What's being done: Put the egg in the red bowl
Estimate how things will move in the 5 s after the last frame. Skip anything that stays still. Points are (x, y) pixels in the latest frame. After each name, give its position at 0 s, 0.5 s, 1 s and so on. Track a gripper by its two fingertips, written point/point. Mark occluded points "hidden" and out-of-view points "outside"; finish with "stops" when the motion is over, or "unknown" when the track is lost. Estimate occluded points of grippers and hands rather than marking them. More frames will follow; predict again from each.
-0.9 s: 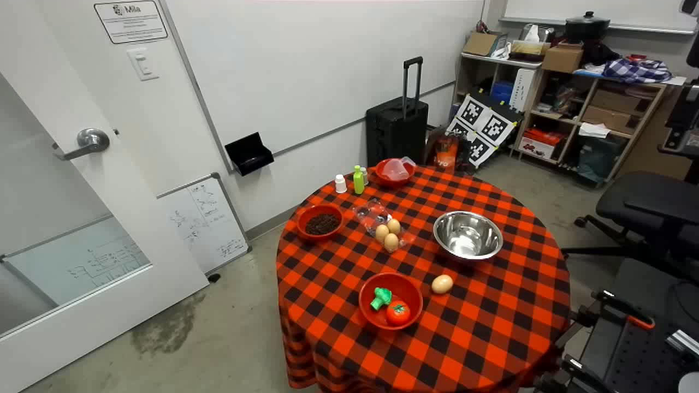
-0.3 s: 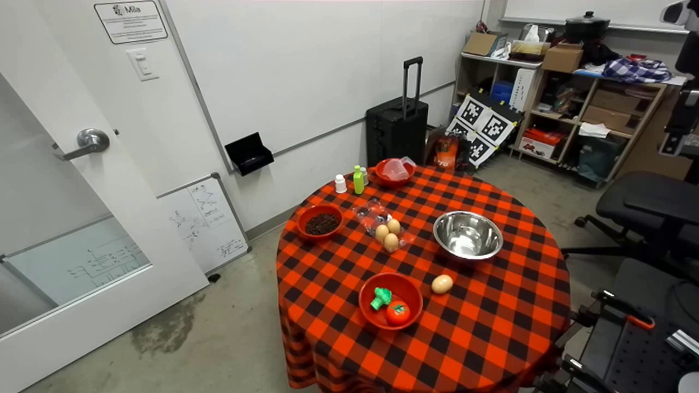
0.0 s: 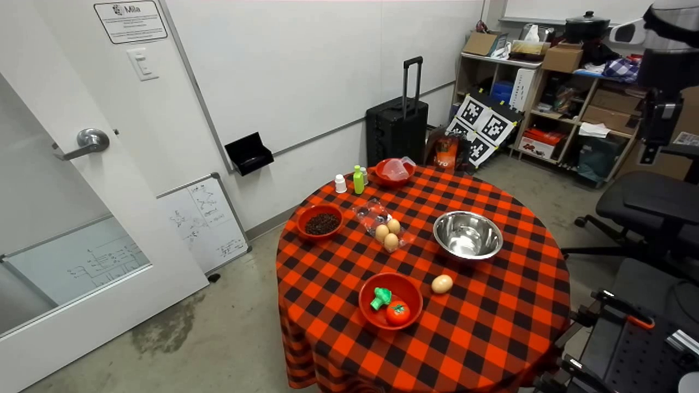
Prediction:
gripper: (643, 138)/(644, 161) (569, 157)/(584, 183) (504, 188)/(530, 214) (460, 223)/(490, 245) (444, 240)/(471, 260) (441, 250)/(465, 268) (442, 263)/(464, 280) (436, 264)/(458, 281) (434, 270)/(456, 286) (433, 271)/(453, 287) (439, 279)/(452, 290)

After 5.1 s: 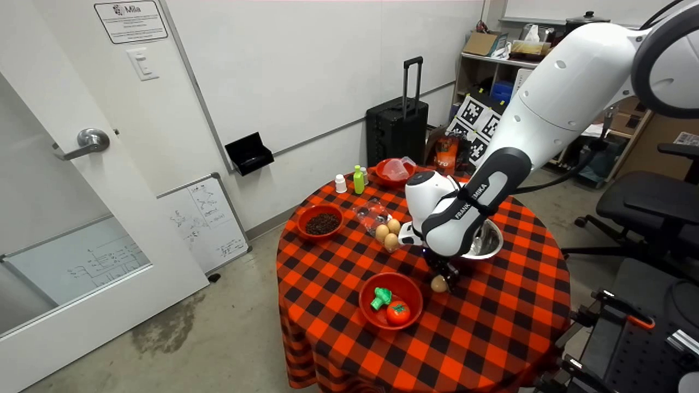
brown egg: (440, 283) (442, 278) (447, 265) (439, 273) (431, 294) (416, 302) (400, 299) (388, 290) (388, 284) (394, 287) (395, 288)
gripper: (440, 279)/(452, 290) (442, 276)/(452, 284) (450, 258)/(461, 267) (436, 267)/(451, 277) (427, 289)/(444, 299) (413, 297)/(429, 305) (396, 293)/(411, 301) (386, 285)/(399, 293) (388, 278)/(400, 287) (380, 268)/(402, 283) (386, 243)/(410, 259)

